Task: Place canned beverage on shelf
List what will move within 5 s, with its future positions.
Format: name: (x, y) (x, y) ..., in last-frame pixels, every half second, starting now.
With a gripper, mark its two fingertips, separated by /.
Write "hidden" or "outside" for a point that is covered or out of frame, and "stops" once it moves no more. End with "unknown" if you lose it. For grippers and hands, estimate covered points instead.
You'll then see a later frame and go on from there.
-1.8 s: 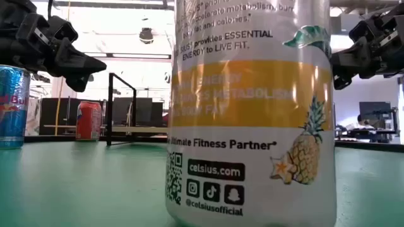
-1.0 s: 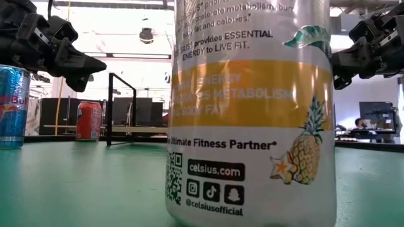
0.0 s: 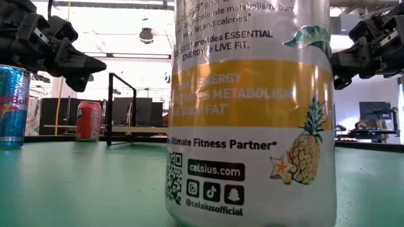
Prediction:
robot's left gripper: (104, 66)/(104, 66) (104, 66)/(104, 66) (104, 66)/(104, 66) (104, 66)/(104, 66) (104, 66)/(104, 66) (104, 66)/(104, 66) (104, 66)/(104, 66) (105, 67)/(105, 67) (111, 73)/(111, 73) (111, 74)/(111, 74) (112, 51)/(112, 51)
robot's right gripper: (316, 68)/(314, 70) (316, 68)/(314, 70) (316, 68)/(314, 70) (316, 68)/(314, 70) (316, 68)/(314, 70) (316, 68)/(314, 70) (316, 68)/(314, 70) (316, 68)/(314, 70) (316, 68)/(314, 70) (316, 68)/(314, 70) (314, 53)/(312, 56)

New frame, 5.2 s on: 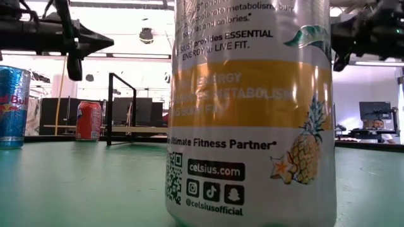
robot's left gripper: (114, 41)/(114, 41) (133, 43)/(133, 43) (155, 25)/(155, 25) (170, 17)/(170, 17) (171, 20)/(171, 20) (173, 25)/(171, 18) (192, 40)/(191, 26) (232, 46)/(231, 25) (239, 77)/(236, 63) (231, 86)/(223, 74) (222, 95)/(215, 88)
robot's right gripper: (312, 35)/(311, 37) (283, 3)/(282, 6) outside outside outside outside outside/(257, 25) (315, 8)/(307, 30) (323, 6)/(310, 24) (315, 13)/(305, 29) (314, 16)/(303, 30)

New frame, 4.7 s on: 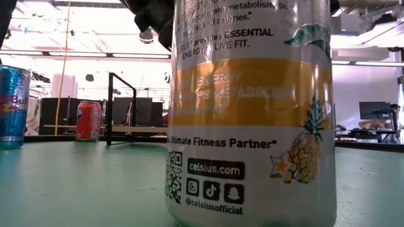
red strawberry Fanta can: hidden hidden hidden hidden hidden (177, 107) (179, 107) (175, 109) (169, 111) stops
robot's left gripper: (229, 88)/(222, 79) (224, 93)/(217, 86) (224, 107)/(227, 96) (223, 100)/(226, 92) (237, 84)/(210, 80) (214, 95)/(173, 89) (203, 97)/(163, 88) (202, 92)/(158, 80) (187, 76)/(153, 54) (174, 73)/(186, 42) (166, 79)/(192, 59)
robot's right gripper: (314, 14)/(304, 30) (314, 16)/(303, 30) (315, 17)/(303, 30) (320, 21)/(306, 33) (312, 25)/(300, 36) (297, 33)/(289, 43) (290, 40)/(282, 49) (291, 40)/(283, 49) (290, 42)/(282, 50) (297, 47)/(287, 53) (299, 48)/(286, 52)

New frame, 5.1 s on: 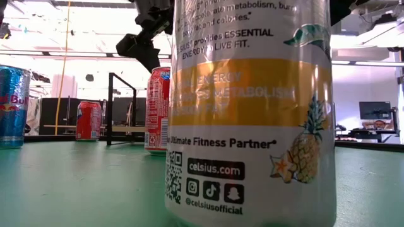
red strawberry Fanta can: (169, 111) (167, 110) (169, 100) (164, 79) (138, 98) (128, 111) (124, 111) (124, 111) (126, 111) stops
robot's left gripper: (163, 83)/(191, 65) (160, 103)/(189, 91) (180, 88)/(187, 73) (182, 72)/(148, 63) (150, 96)/(110, 90) (146, 100)/(102, 92) (147, 99)/(99, 89) (145, 96)/(100, 86) (159, 73)/(118, 62) (139, 44)/(129, 22) (136, 44)/(157, 35)
robot's right gripper: (301, 49)/(288, 53) (310, 52)/(295, 57) (325, 27)/(312, 38) outside/(312, 5) outside outside/(265, 1) outside/(265, 1) outside/(265, 0) outside/(265, 0) outside outside/(270, 1)

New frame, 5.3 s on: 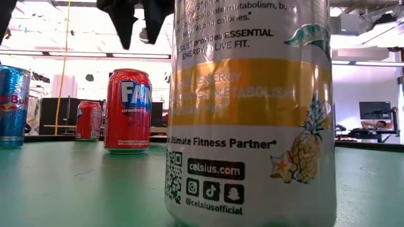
red strawberry Fanta can: (128, 112) (128, 112) (129, 110) (148, 88) (161, 74) (158, 89) (153, 101) (150, 105) stops
robot's left gripper: (127, 51)/(151, 46) (123, 80)/(147, 78) (122, 101)/(147, 99) (126, 97)/(145, 91) (165, 63)/(171, 55) (159, 83)/(160, 81) (157, 94)/(154, 93) (154, 97)/(151, 96) (154, 101)/(151, 100) (155, 103)/(151, 101) (158, 101)/(155, 102)
robot's right gripper: outside/(279, 10) outside/(280, 8) outside/(280, 8) outside/(278, 12) outside/(268, 12) (239, 9)/(245, 25) (233, 20)/(238, 35) stops

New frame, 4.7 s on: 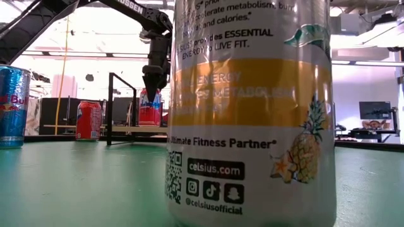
robot's left gripper: (155, 103)/(152, 101) (164, 98)/(161, 98) (186, 69)/(187, 58) (184, 24)/(185, 2) outside (112, 12)/outside (49, 53)/(52, 43) (62, 59)/(67, 51) (59, 59)/(64, 50) (41, 58)/(48, 51) (111, 43)/(111, 21)
robot's right gripper: (233, 19)/(237, 34) (233, 19)/(237, 34) (260, 6)/(262, 23) outside/(275, 10) outside outside outside outside outside/(249, 4) outside/(247, 2) outside

